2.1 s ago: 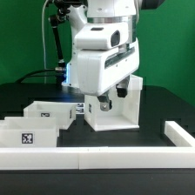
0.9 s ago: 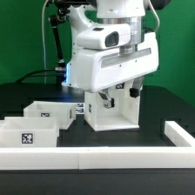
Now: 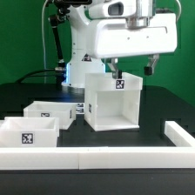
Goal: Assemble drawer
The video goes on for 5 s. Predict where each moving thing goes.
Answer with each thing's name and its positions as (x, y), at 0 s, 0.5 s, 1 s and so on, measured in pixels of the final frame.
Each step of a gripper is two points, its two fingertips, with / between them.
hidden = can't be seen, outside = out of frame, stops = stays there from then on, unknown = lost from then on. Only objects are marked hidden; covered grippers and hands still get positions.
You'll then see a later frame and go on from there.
white drawer housing: (113, 101) (113, 101) (113, 101) (113, 101) (113, 101) (113, 102) (113, 102) (116, 105) (120, 110) (123, 112) (132, 116)
gripper: (121, 76)/(147, 73) (123, 64)/(147, 62) (119, 69)/(143, 67) (121, 80)/(143, 77) (123, 82)/(140, 80) (131, 81)/(132, 81) (131, 81)/(132, 81) (137, 84)/(139, 84) (141, 87)/(142, 87) (146, 89)/(148, 89) (155, 92)/(156, 92)

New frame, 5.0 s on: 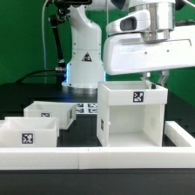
white drawer housing: (132, 116) (130, 115) (128, 115) (131, 113) (138, 112) (142, 114) (149, 116) (156, 120) (159, 123) stops
gripper: (155, 92)/(156, 92) (155, 92)/(157, 91) (156, 92)/(158, 92) (158, 90)/(160, 90) (159, 91)/(161, 91) (157, 91)/(159, 91) (161, 97)/(162, 97) (171, 104)/(173, 104) (172, 105)/(173, 105) (160, 101)/(180, 103) (144, 84)/(177, 80)

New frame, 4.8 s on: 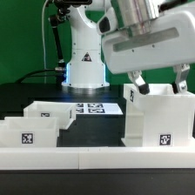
gripper: (147, 92)/(177, 90) (145, 83)/(178, 78) (127, 86)/(165, 78) (111, 85)/(146, 77) (92, 85)/(126, 81) (74, 88)/(108, 84) (43, 110)/(76, 106) (43, 112)/(76, 109) (41, 127)/(73, 124) (41, 137)/(72, 134) (47, 137)/(65, 135)

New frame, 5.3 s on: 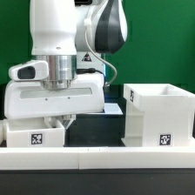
white drawer tray with knob: (35, 135) (35, 135) (46, 125) (52, 125) (59, 127) (71, 129) (87, 131) (96, 134) (103, 137) (106, 138) (109, 140)
gripper: (55, 136)/(58, 136) (56, 136)/(58, 136) (65, 124)/(67, 124) (64, 124)/(66, 124) (66, 125)/(67, 124) (66, 126)/(67, 125) (83, 128)/(83, 127) (79, 130)/(79, 130) (89, 133)/(89, 132) (94, 133)/(94, 132) (96, 135)/(95, 134)

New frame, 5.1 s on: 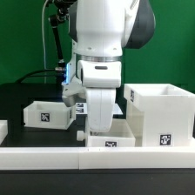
white drawer tray with knob: (109, 140) (110, 139) (111, 140) (111, 140) (118, 139) (120, 139) (125, 139) stops
gripper: (95, 135)/(95, 134) (96, 134)/(96, 133) (97, 135)/(97, 134) (96, 135)/(96, 134) (103, 135)/(102, 134) (103, 135)/(103, 134) (109, 135)/(109, 135) (108, 138)/(106, 132) (111, 133)/(108, 122) (98, 117)/(95, 106) (87, 129)/(84, 115)

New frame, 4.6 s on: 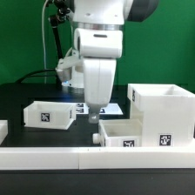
white drawer tray with knob: (125, 140) (125, 140) (125, 140) (127, 140) (131, 140) (138, 139) (148, 139) (151, 139) stops
gripper: (92, 121)/(90, 109) (86, 129)/(83, 115) (79, 137)/(78, 122) (96, 144)/(94, 128) (100, 145)/(97, 129) (117, 144)/(112, 129) (124, 144)/(118, 129) (127, 144)/(121, 128) (106, 144)/(102, 128) (67, 126)/(72, 113) (61, 111)/(69, 100)

